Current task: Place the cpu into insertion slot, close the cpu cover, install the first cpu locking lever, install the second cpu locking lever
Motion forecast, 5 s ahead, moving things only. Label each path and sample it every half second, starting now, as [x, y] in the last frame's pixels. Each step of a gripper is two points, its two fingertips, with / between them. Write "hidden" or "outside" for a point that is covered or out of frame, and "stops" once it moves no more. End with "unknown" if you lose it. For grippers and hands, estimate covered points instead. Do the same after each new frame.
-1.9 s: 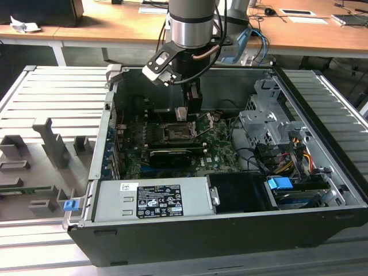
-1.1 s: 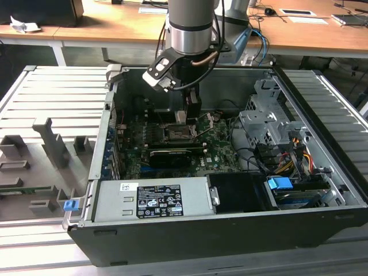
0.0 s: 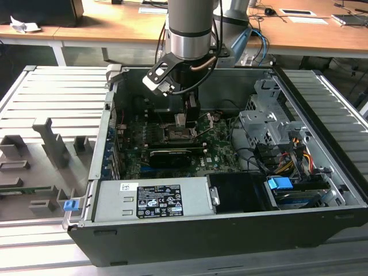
silver cpu chip: [183, 120] [183, 120] [183, 121] [183, 122] [182, 123] [180, 124] [179, 126] [179, 127] [179, 128] stops
gripper: [190, 128]/[187, 116] [190, 129]/[187, 116] [190, 130]/[187, 118] [189, 130]/[187, 118] [187, 131]/[185, 119] [186, 133]/[184, 121] [184, 134]/[182, 122] [181, 136]/[180, 124] [181, 139]/[180, 127] stops

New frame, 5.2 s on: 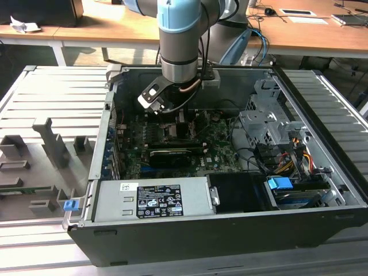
gripper: [181, 140]/[180, 126] [181, 140]/[180, 125] [181, 139]/[180, 126] [181, 140]/[180, 126] [182, 138]/[180, 123] [181, 134]/[181, 126] [181, 129]/[181, 129] stops

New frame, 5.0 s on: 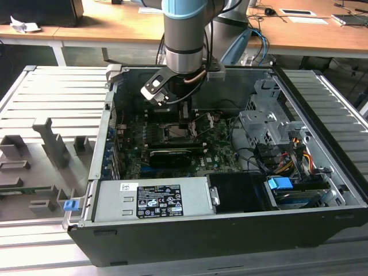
gripper: [184, 129]/[184, 129] [185, 129]/[185, 129] [185, 126]/[185, 126] [185, 124]/[185, 124] [185, 122]/[185, 122] [185, 122]/[185, 122] [185, 121]/[185, 121] [186, 117]/[186, 117] [186, 114]/[186, 114] [191, 109]/[191, 108] [195, 109]/[194, 109]

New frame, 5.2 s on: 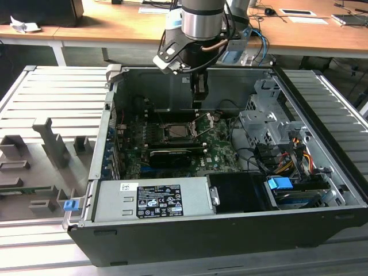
gripper: [198, 109]/[198, 109] [200, 110]/[200, 109] [205, 113]/[205, 113] [214, 117]/[214, 117] [217, 118]/[217, 118] [219, 118]/[219, 118] [218, 120]/[218, 120] [215, 120]/[215, 120] stops

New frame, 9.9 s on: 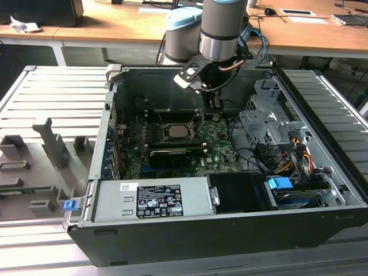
metal cpu cover frame: [197, 122] [196, 122] [196, 122] [195, 122] [194, 121] [187, 126] [178, 132] stops
gripper: [208, 120]/[207, 120] [207, 120]/[207, 120] [205, 120]/[205, 120] [203, 120]/[203, 120] [202, 120]/[202, 120] [199, 120]/[199, 120] [194, 121]/[194, 121] [189, 122]/[189, 122] [188, 122]/[188, 122] [186, 122]/[186, 122] [184, 122]/[184, 122]

